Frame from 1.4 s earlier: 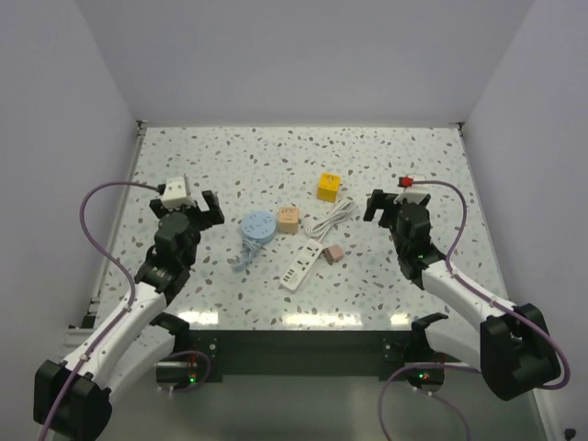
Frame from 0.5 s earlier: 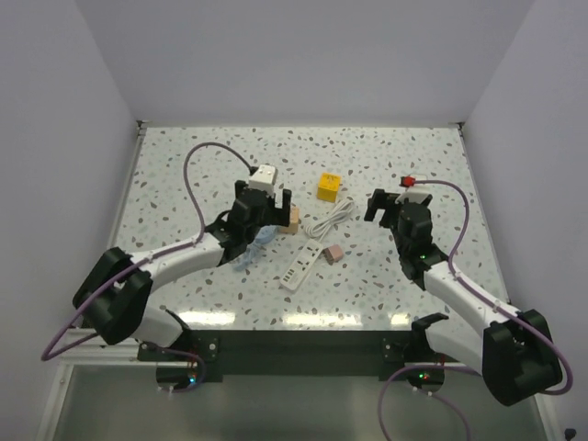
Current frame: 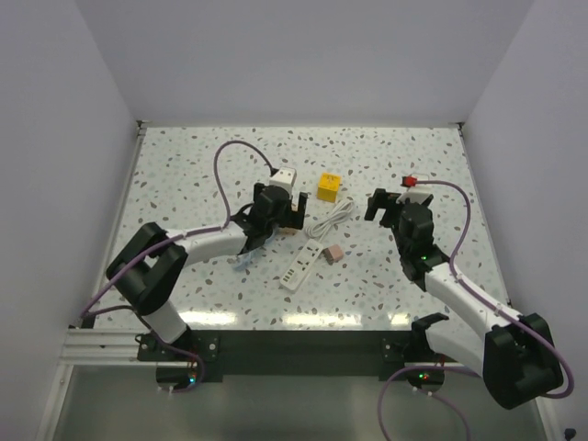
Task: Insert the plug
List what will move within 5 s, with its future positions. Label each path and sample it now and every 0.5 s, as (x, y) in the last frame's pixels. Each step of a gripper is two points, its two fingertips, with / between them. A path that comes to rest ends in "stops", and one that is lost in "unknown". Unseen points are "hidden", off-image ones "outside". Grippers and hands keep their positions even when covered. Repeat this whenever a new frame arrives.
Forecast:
beige cube plug adapter: (288, 220) (288, 220) (288, 220) hidden (300, 207) (308, 214) (312, 218) (312, 217) (312, 216) (310, 228) (306, 249)
robot's left gripper: (272, 205)/(301, 212) (272, 210)/(299, 216) (277, 213)/(295, 217) (276, 209)/(294, 214) (292, 199)/(306, 204) (300, 206)/(311, 209) (303, 212)/(311, 216) (293, 200)/(306, 212) (270, 202)/(285, 227) (273, 216)/(283, 253) (293, 227)/(296, 267)
robot's right gripper: (370, 198)/(402, 200) (370, 198)/(401, 201) (368, 199)/(400, 200) (351, 205)/(380, 200) (318, 215)/(342, 194) (300, 231)/(319, 204) (299, 226)/(311, 207) (291, 217)/(302, 197) (302, 226)/(312, 209) (305, 231)/(309, 218) (305, 253)/(305, 245)

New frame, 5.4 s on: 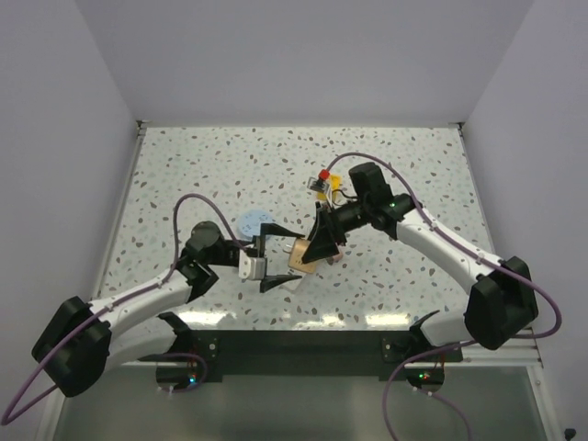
beige cube plug adapter: (303, 256) (305, 263) (298, 265) (298, 260) (299, 254) (301, 250) (302, 250) (302, 249) (295, 226) (285, 210) (279, 207)
robot's left gripper: (305, 238)/(302, 276) (315, 249)/(311, 276) (306, 252)/(308, 278) (304, 244)/(309, 270) (305, 236)/(311, 262) (308, 235)/(314, 261) (308, 236)/(314, 261) (308, 235)/(314, 260) (280, 217)/(300, 248) (230, 215)/(261, 231) (208, 221)/(239, 224)
robot's right gripper: (303, 259)/(302, 251) (301, 262)/(302, 257) (301, 242)/(308, 232) (302, 241)/(312, 232) (305, 243)/(313, 231) (303, 248)/(309, 239) (302, 249)/(308, 241) (301, 250)/(306, 243) (296, 228)/(301, 218) (285, 202)/(294, 193) (274, 207)/(287, 197)

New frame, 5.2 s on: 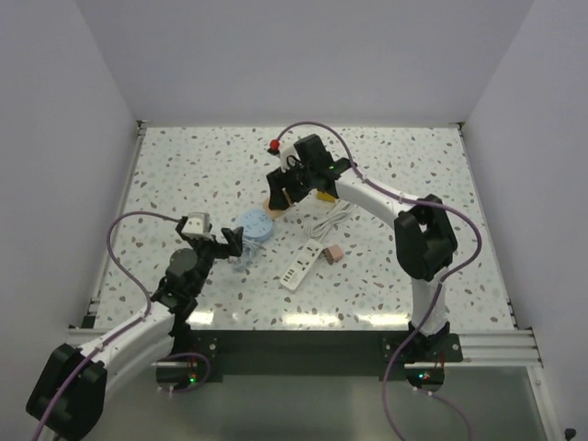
robot's left gripper: (211, 224)/(241, 227) (220, 224)/(246, 226) (226, 221)/(251, 224) (230, 223)/(254, 227) (236, 227)/(257, 230) (244, 220)/(263, 224) (249, 217)/(267, 223) stops

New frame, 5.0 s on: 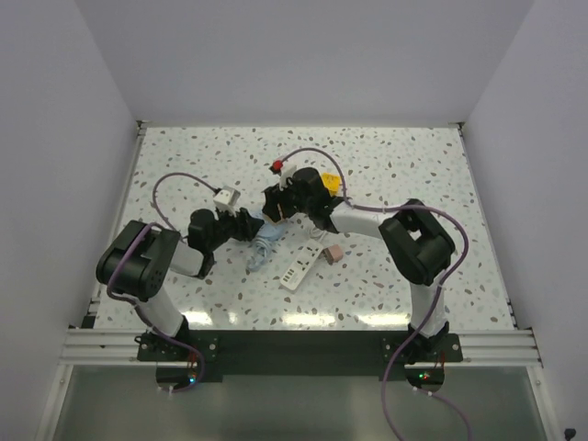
beige cube plug adapter: (276, 212) (275, 212) (275, 211) (285, 207) (292, 204) (295, 205) (291, 198) (286, 193) (292, 197) (303, 204) (310, 207)
round blue socket with cord: (267, 231) (266, 232) (267, 231) (273, 225) (279, 219) (282, 215) (278, 211) (274, 208) (278, 207) (287, 207) (290, 202)
robot's left gripper: (250, 215)/(263, 220) (243, 204)/(257, 209) (239, 210)/(255, 215) (252, 224)/(268, 232) (263, 231)/(280, 240) (258, 230)/(277, 237) (249, 226)/(269, 231) (245, 225)/(265, 229) (243, 226)/(264, 230) (243, 214)/(264, 218) (250, 201)/(271, 205)
robot's right gripper: (266, 214)/(280, 204) (265, 215)/(279, 205) (265, 213)/(280, 203) (276, 204)/(292, 196) (281, 198)/(297, 192) (288, 204)/(304, 197) (285, 211)/(306, 200) (282, 180)/(304, 170) (274, 180)/(294, 171) (283, 197)/(302, 189) (291, 197)/(311, 190)

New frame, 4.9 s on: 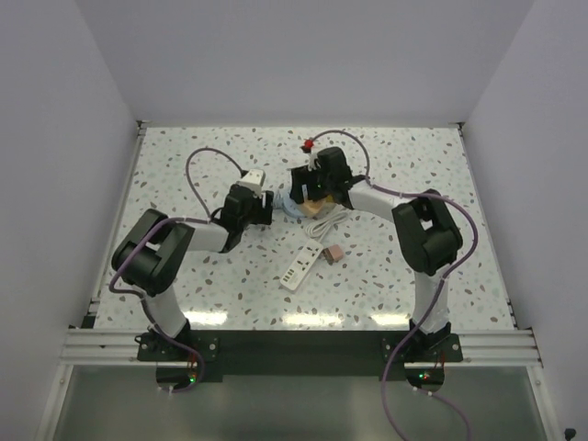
beige cube plug adapter: (312, 205) (293, 221) (278, 237) (274, 236) (246, 241) (238, 247) (235, 250) (238, 246) (247, 236) (255, 226) (262, 220)
round blue socket with cord: (292, 203) (278, 197) (267, 213) (260, 215) (237, 221) (230, 225) (227, 226) (230, 223) (242, 215) (257, 208) (267, 204)
robot's left gripper: (250, 203)/(271, 207) (243, 186)/(266, 189) (250, 177)/(273, 181) (222, 174)/(250, 174) (216, 159)/(245, 158) (197, 158)/(227, 152) (184, 189)/(212, 178) (179, 195)/(208, 184) (202, 197)/(231, 192) (226, 217)/(252, 216) (241, 221)/(265, 221)
robot's right gripper: (290, 197)/(310, 190) (280, 208)/(300, 204) (267, 223)/(285, 219) (272, 217)/(287, 216) (270, 210)/(288, 206) (247, 209)/(260, 194) (228, 234)/(238, 214) (229, 224)/(232, 218) (258, 208)/(264, 207) (267, 202)/(273, 203) (269, 203)/(275, 203)

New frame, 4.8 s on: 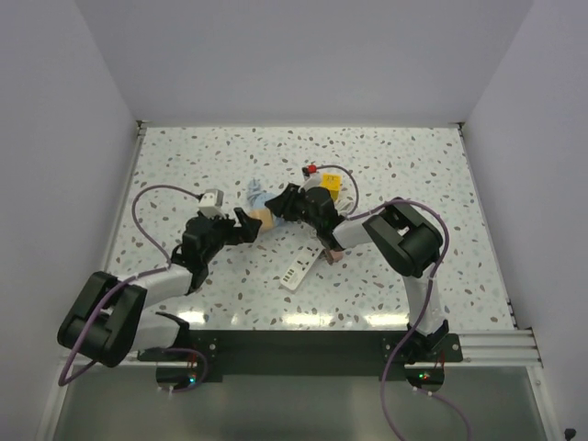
beige cube plug adapter: (261, 220) (263, 220) (263, 216) (263, 212) (263, 211) (263, 211) (263, 211) hidden (260, 208) stops
yellow cube plug adapter: (330, 186) (330, 186) hidden hidden (330, 186) (327, 188) (314, 188) (309, 220) (307, 242) (309, 245) (313, 250)
robot's left gripper: (235, 221)/(260, 221) (252, 219)/(268, 220) (254, 209)/(271, 213) (254, 208)/(271, 215) (249, 206)/(272, 215) (237, 202)/(264, 210) (256, 198)/(278, 218) (284, 219)/(292, 250) (306, 226)/(305, 258) (310, 232)/(309, 261) (314, 238)/(310, 267)
robot's right gripper: (268, 203)/(274, 203) (270, 203)/(276, 203) (276, 201)/(298, 199) (295, 181)/(322, 177) (312, 182)/(340, 180) (317, 186)/(337, 184) (309, 191)/(325, 180) (308, 237)/(312, 216) (303, 253)/(302, 233) (306, 256)/(306, 237) (313, 262)/(310, 242)

